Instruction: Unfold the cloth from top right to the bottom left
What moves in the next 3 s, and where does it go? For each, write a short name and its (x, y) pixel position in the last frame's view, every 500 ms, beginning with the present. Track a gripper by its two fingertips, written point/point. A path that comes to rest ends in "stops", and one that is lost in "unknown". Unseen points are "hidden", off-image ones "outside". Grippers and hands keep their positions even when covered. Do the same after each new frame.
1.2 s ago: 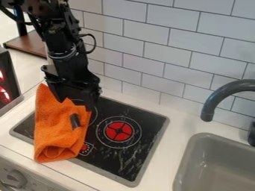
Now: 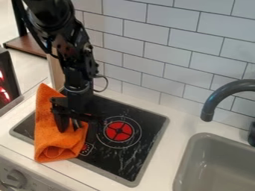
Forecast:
orange cloth: (59, 127) (62, 128) (65, 128) (60, 128) (55, 132) (51, 134) (50, 134)
black robot gripper: (62, 132)/(91, 142) (73, 133)/(87, 137) (78, 132)/(87, 134) (51, 115)/(59, 115) (24, 128)/(34, 126) (11, 141)/(22, 139) (7, 150)/(25, 148)

